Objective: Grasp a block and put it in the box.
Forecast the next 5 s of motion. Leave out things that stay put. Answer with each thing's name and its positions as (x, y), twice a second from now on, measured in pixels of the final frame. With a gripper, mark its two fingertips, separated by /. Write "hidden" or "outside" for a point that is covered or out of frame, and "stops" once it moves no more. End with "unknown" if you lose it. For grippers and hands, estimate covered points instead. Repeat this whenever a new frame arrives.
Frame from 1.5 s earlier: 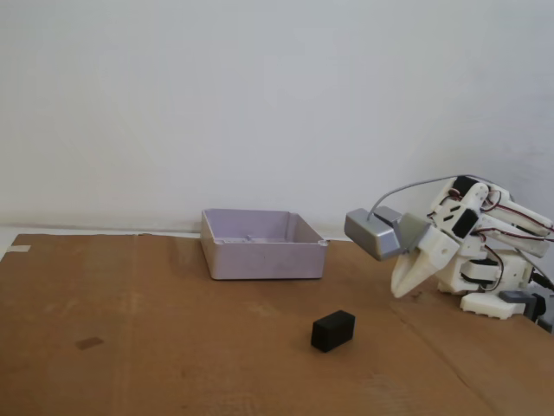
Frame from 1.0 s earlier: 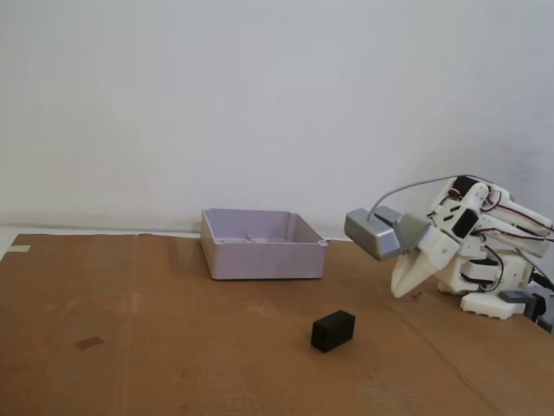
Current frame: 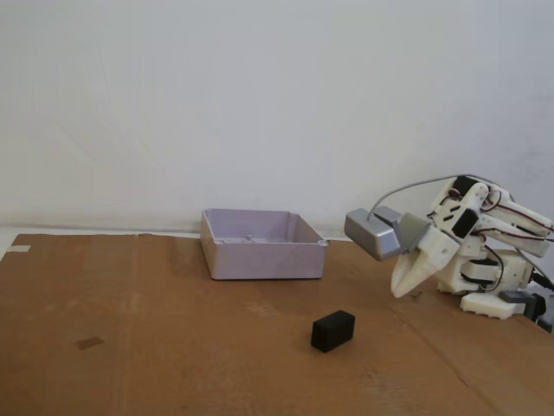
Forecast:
gripper: (391, 292)/(391, 292) (391, 292)/(391, 292) (391, 292)/(391, 292) (391, 292)/(391, 292) (392, 291)/(392, 291) (395, 285)/(395, 285) (381, 265)/(381, 265) (364, 241)/(364, 241) (353, 242)/(353, 242) (343, 250)/(343, 250) (337, 264)/(337, 264)

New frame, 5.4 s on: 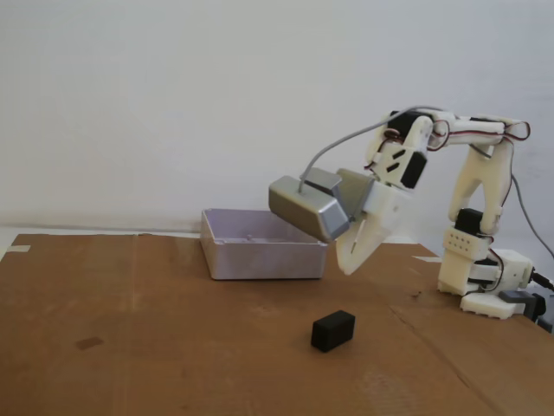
gripper: (338, 271)/(338, 271) (338, 284)/(338, 284) (333, 285)/(324, 281) (340, 289)/(305, 275) (348, 305)/(313, 295) (348, 315)/(313, 306) (348, 324)/(313, 317) (347, 326)/(312, 319) (339, 325)/(303, 314) (338, 337)/(302, 327) (340, 348)/(303, 342)

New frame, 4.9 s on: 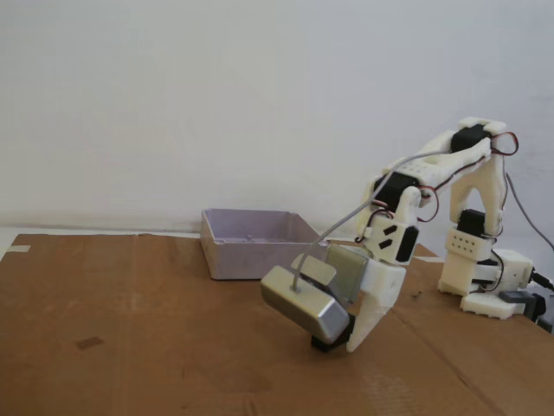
black block: (333, 331) (333, 331) (332, 332) (331, 332) (331, 331) (331, 331) (331, 331) (331, 331) (331, 331) (332, 332) (327, 300)
gripper: (340, 347)/(303, 341) (341, 353)/(304, 349) (335, 350)/(298, 345) (334, 349)/(296, 344) (334, 351)/(297, 346) (330, 349)/(312, 347) (328, 348)/(317, 346) (328, 348)/(317, 346) (328, 348)/(317, 346) (328, 344)/(317, 342) (325, 321)/(314, 317)

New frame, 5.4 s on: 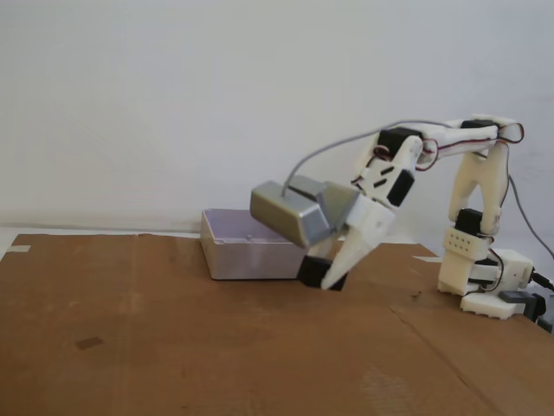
black block: (322, 274) (301, 242) (271, 190) (263, 172) (259, 194) (256, 211) (258, 222) (261, 227) (261, 230) (262, 234) (262, 237)
gripper: (316, 288)/(306, 281) (290, 248)/(281, 240) (260, 195)/(253, 185) (254, 173)/(249, 164) (242, 201)/(237, 193) (248, 212)/(243, 205) (252, 226)/(246, 219) (253, 228)/(247, 221) (254, 236)/(248, 229) (254, 237)/(248, 230) (254, 239)/(243, 226)

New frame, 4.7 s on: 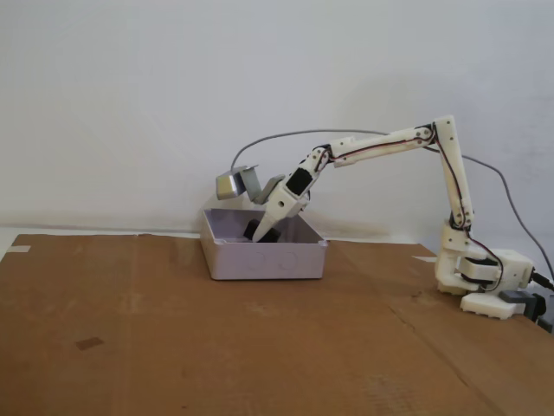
gripper: (254, 237)/(248, 230) (254, 238)/(237, 218) (254, 237)/(232, 210) (247, 231)/(225, 203) (234, 202)/(216, 170) (226, 192)/(209, 158) (225, 193)/(207, 159) (222, 193)/(213, 176) (217, 167)/(216, 166) (223, 137)/(223, 137) (243, 139)/(243, 139)

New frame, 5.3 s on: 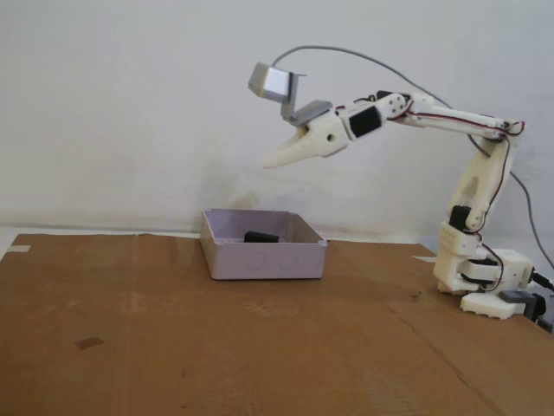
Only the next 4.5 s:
gripper: (261, 159)/(261, 159) (296, 184)/(295, 184) (322, 210)/(322, 210) (341, 233)/(341, 233) (346, 245)/(346, 245) (347, 243)/(347, 243) (352, 249)/(352, 249) (371, 276)/(371, 276) (389, 291)/(389, 291) (390, 292)/(390, 292)

